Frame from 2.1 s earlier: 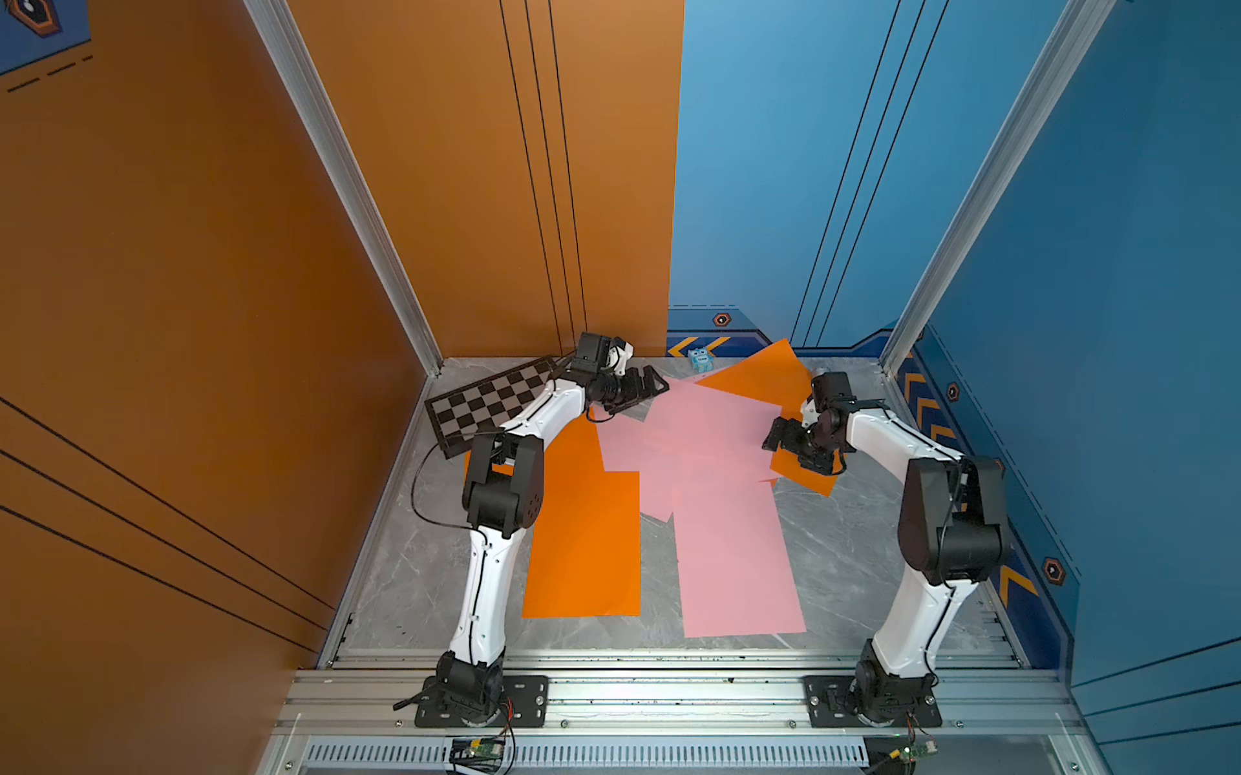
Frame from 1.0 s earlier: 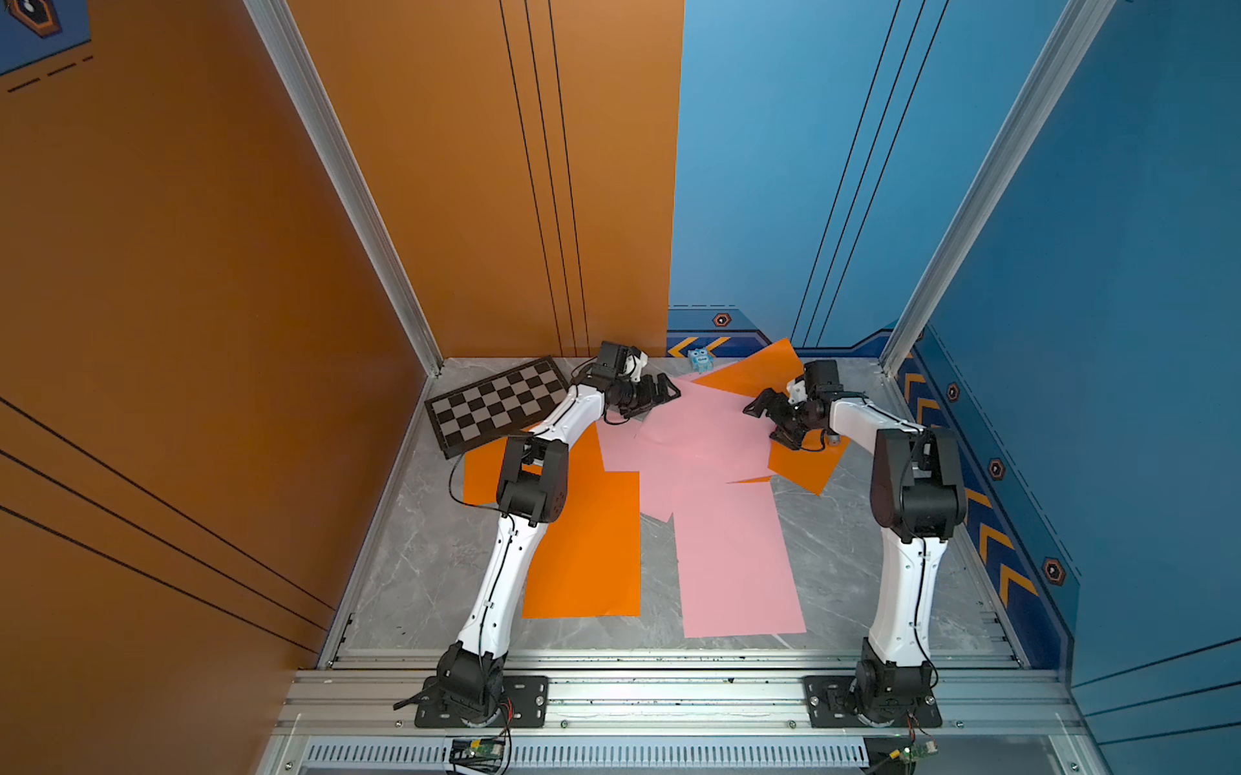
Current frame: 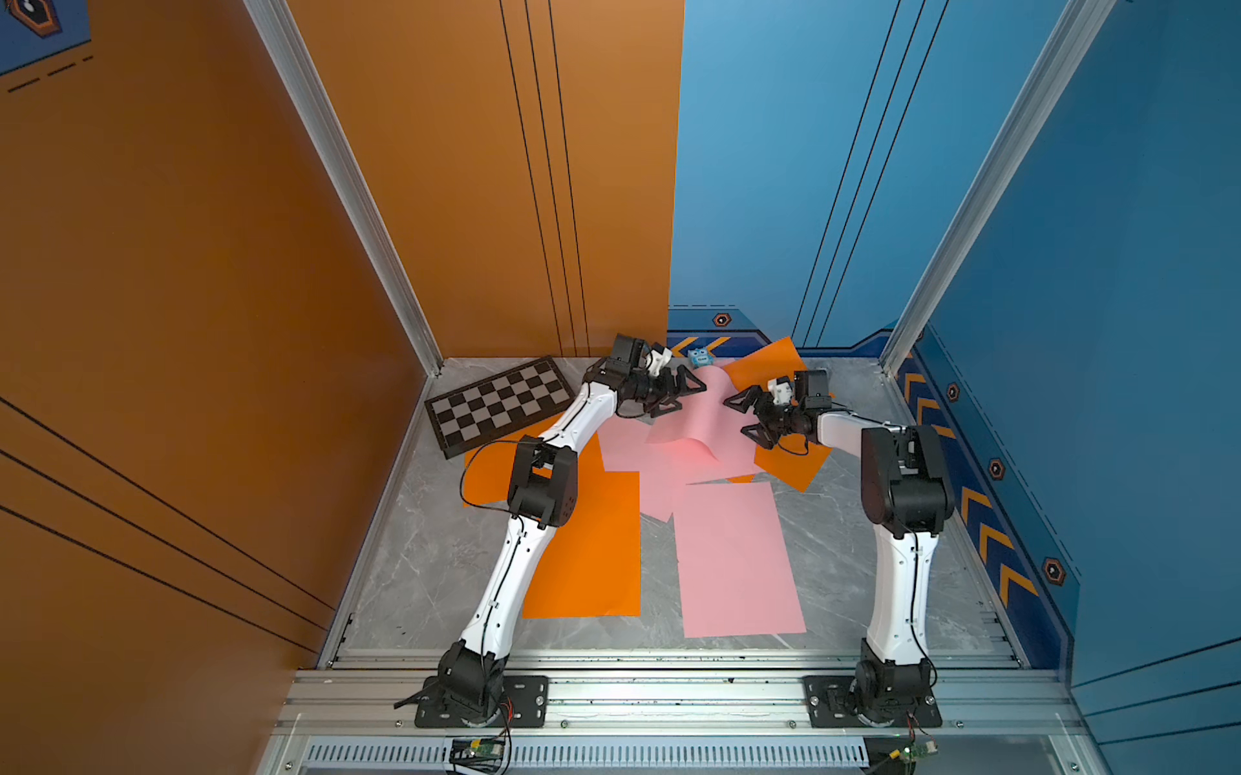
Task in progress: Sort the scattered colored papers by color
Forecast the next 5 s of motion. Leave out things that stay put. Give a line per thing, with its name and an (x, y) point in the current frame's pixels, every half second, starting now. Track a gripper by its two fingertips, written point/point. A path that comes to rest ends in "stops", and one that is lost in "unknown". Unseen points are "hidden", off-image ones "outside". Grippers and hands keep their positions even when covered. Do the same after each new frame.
robot's left gripper: (683, 406)/(706, 388) (679, 416)/(702, 398) (637, 401)/(663, 386) (631, 408)/(662, 397) (641, 412)/(672, 401) (657, 406)/(684, 391) (685, 409)/(711, 393) (686, 419)/(702, 407) (682, 418)/(691, 412) (684, 400)/(691, 394) (695, 415)/(701, 408)
robot's right gripper: (724, 403)/(741, 430) (734, 404)/(755, 430) (744, 419)/(770, 444) (736, 418)/(764, 441) (719, 411)/(745, 435) (709, 405)/(727, 431) (704, 405)/(721, 431) (708, 409)/(725, 434) (720, 404)/(736, 431) (747, 394)/(766, 418) (753, 388)/(778, 397)

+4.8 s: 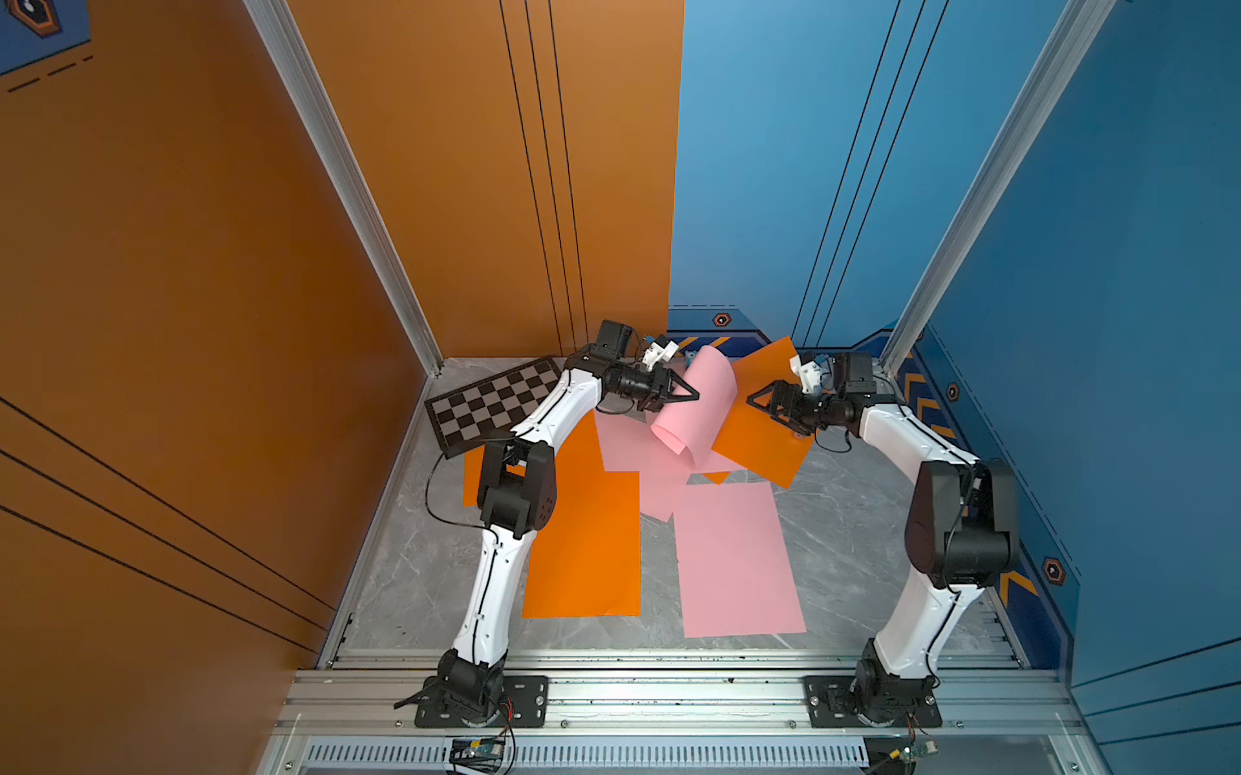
pink paper sheet: (696, 403) (703, 428) (706, 445) (703, 447) (698, 448) (694, 451) (696, 450) (689, 449) (692, 451) (716, 422) (744, 396)
robot's left gripper: (693, 402)/(699, 397) (702, 425)/(708, 419) (700, 428)/(706, 422) (696, 425)/(701, 419) (695, 427)/(701, 421) (695, 427)/(700, 421) (686, 423)/(691, 417) (686, 421)/(691, 415) (675, 416)/(690, 398) (618, 438)/(642, 412) (671, 408)/(678, 377)
robot's right gripper: (748, 400)/(771, 415) (747, 387)/(765, 392) (742, 386)/(750, 390) (742, 388)/(747, 392) (736, 396)/(743, 402) (728, 399)/(732, 403) (730, 400)/(733, 405) (725, 407)/(727, 410) (724, 412)/(724, 413) (733, 375)/(733, 376) (762, 335)/(762, 336)

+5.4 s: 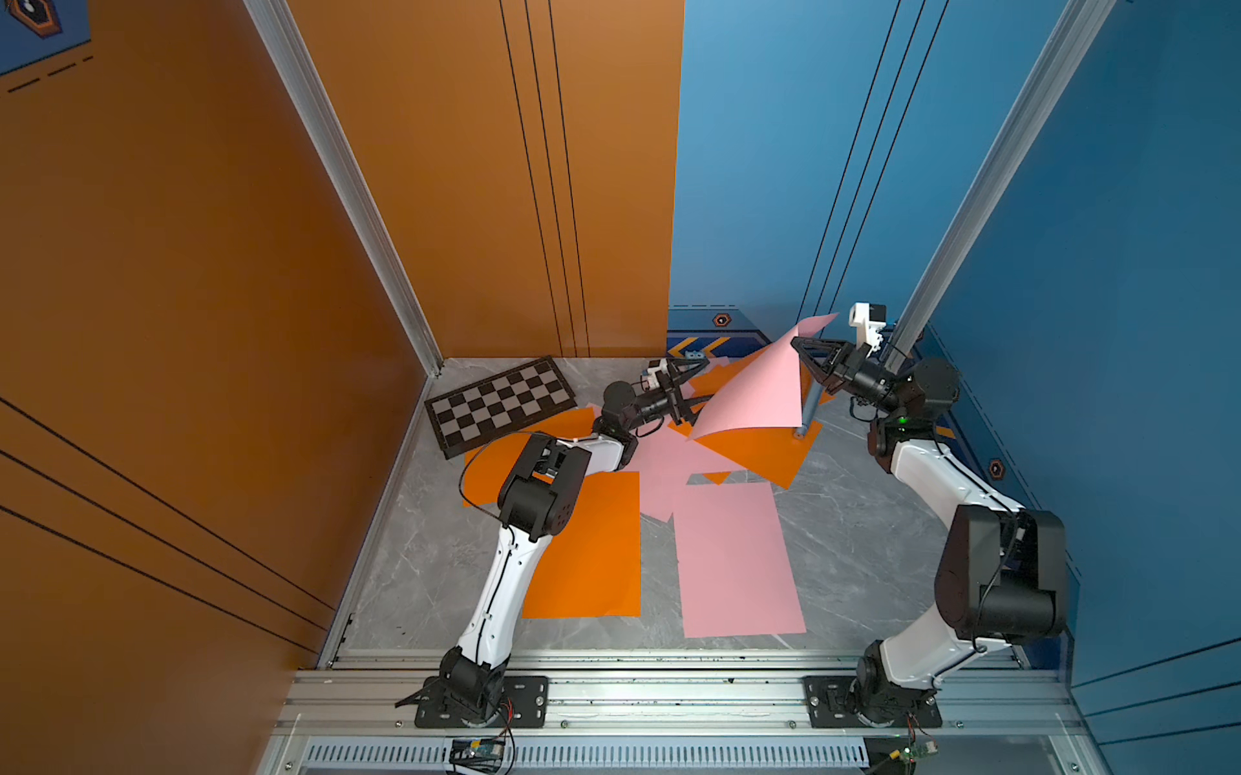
pink paper sheet: (764, 386) (779, 407) (731, 378) (727, 391) (724, 398) (716, 402) (708, 403) (699, 400) (694, 388) (692, 366) (691, 351)
robot's left gripper: (715, 394)/(707, 361) (700, 377)/(687, 345) (707, 393)/(695, 359) (702, 383)/(689, 349) (686, 363)/(682, 353) (687, 356)/(687, 356) (689, 368)/(689, 367) (690, 363)/(690, 363) (687, 342)/(687, 342) (687, 329)/(687, 329) (687, 312)/(687, 312)
robot's right gripper: (793, 341)/(793, 342) (794, 369)/(793, 369) (746, 325)/(746, 326) (766, 371)/(766, 371) (775, 387)/(775, 388) (773, 387)/(773, 388) (773, 374)/(765, 385) (757, 382)/(752, 390) (751, 356)/(747, 361) (753, 341)/(740, 356) (716, 364)/(719, 375)

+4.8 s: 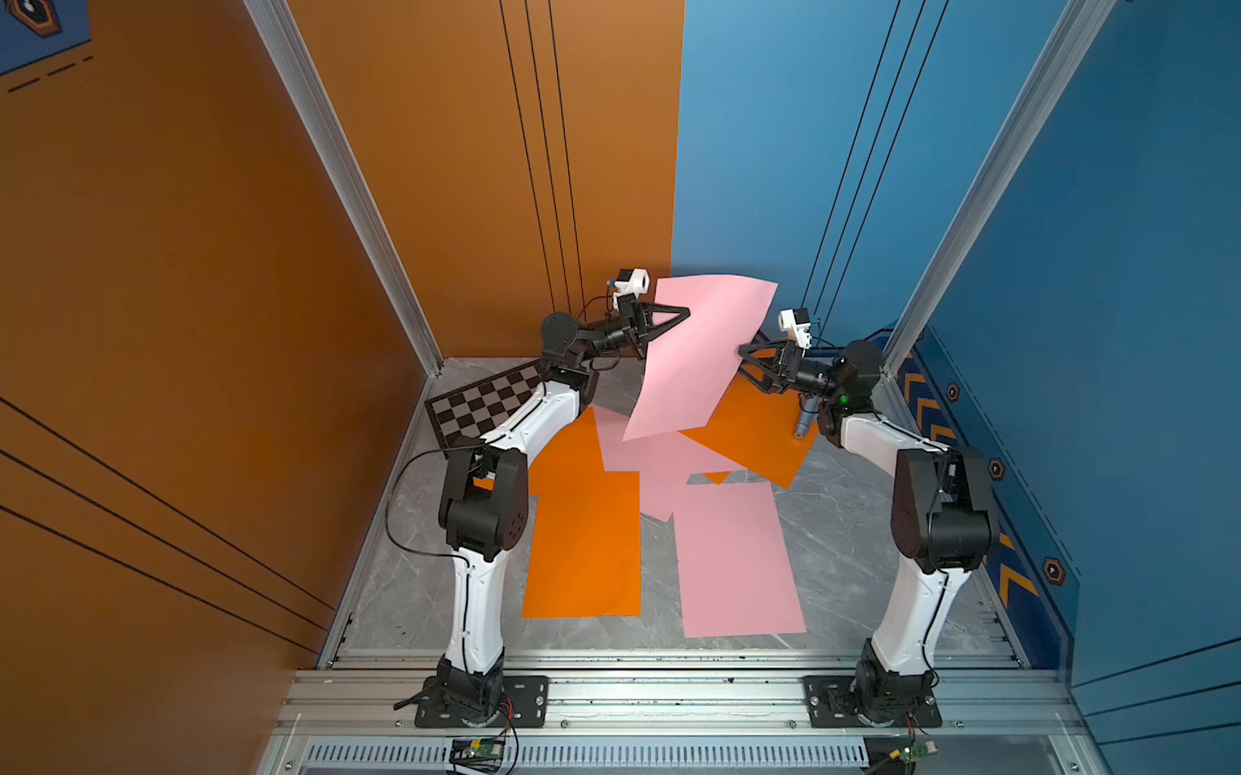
pink paper sheet: (692, 351) (688, 353) (692, 365) (703, 370) (726, 408) (727, 451) (733, 552) (731, 558) (737, 545) (731, 560) (723, 556)
robot's left gripper: (688, 313)/(688, 312) (681, 314)/(681, 313) (670, 312)/(670, 312) (672, 331)/(667, 312) (628, 407)/(630, 374) (592, 405)/(617, 380) (588, 428)/(615, 403) (594, 429)/(621, 405) (597, 431)/(624, 407) stops
robot's right gripper: (739, 350)/(733, 364) (715, 363)/(717, 366) (739, 355)/(736, 358) (745, 357)/(745, 357) (753, 404)/(754, 404) (740, 450)/(740, 450) (765, 519)/(766, 519) (766, 534)/(767, 535) (756, 510)/(757, 511) (748, 522)/(749, 522) (733, 512)/(734, 512)

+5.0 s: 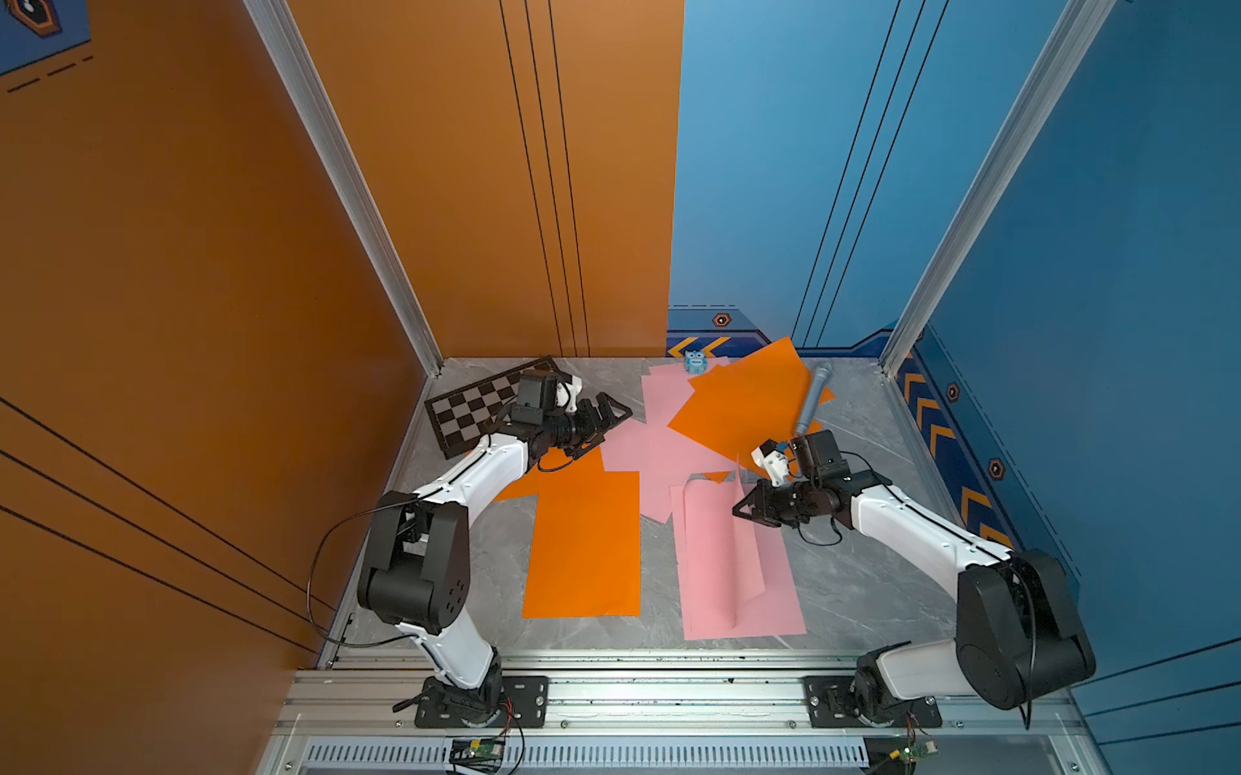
pink paper sheet: (723, 556) (723, 523) (716, 560) (719, 563) (719, 562) (719, 562) (716, 553) (726, 542) stops
robot's left gripper: (605, 437)/(631, 413) (608, 440)/(634, 416) (612, 441)/(638, 417) (613, 440)/(639, 417) (616, 443)/(642, 420) (617, 433)/(647, 413) (576, 439)/(614, 425) (520, 433)/(558, 413) (509, 429)/(545, 408) stops
robot's right gripper: (733, 512)/(734, 512) (732, 496)/(733, 496) (740, 529)/(741, 530) (752, 541)/(753, 542) (747, 533)/(776, 539) (737, 519)/(739, 519) (717, 533)/(718, 533) (708, 517)/(723, 518) (625, 443)/(626, 443) (589, 451)/(590, 451) (588, 460)/(589, 460)

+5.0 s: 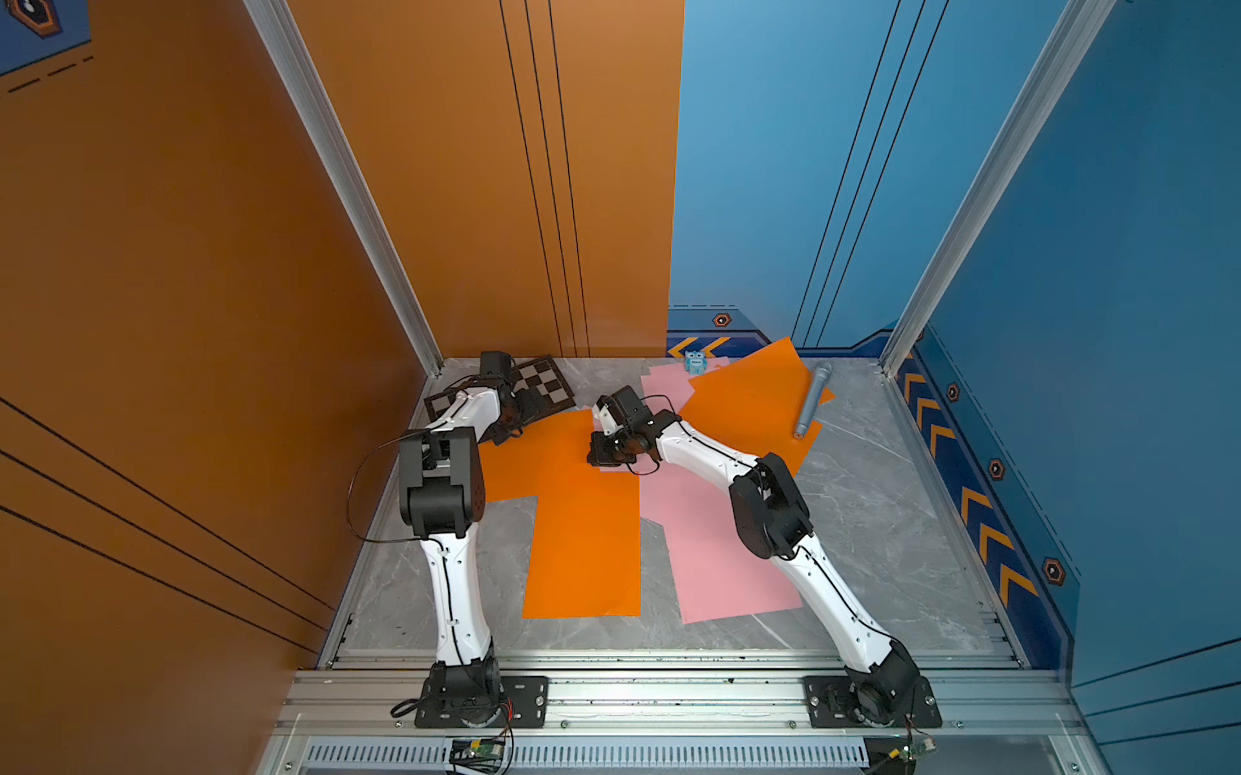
orange paper sheet: (535, 453) (539, 455) (553, 453) (558, 451) (558, 451) (564, 449) (567, 442) (570, 434) (561, 408) (559, 367) (573, 342)
robot's left gripper: (509, 432)/(542, 409) (501, 419)/(532, 396) (509, 418)/(541, 394) (484, 448)/(517, 420) (485, 467)/(514, 437) (500, 454)/(524, 422) (528, 444)/(548, 412) (540, 441)/(549, 423) (541, 401)/(550, 389) (558, 360)/(569, 351) (572, 331)/(586, 326)
robot's right gripper: (588, 460)/(589, 460) (596, 458)/(597, 458) (608, 448)/(624, 449) (620, 431)/(645, 437) (610, 433)/(635, 441) (602, 431)/(628, 441) (594, 431)/(620, 443) (594, 431)/(620, 444) (621, 423)/(647, 439) (625, 387)/(638, 413) (623, 387)/(615, 418)

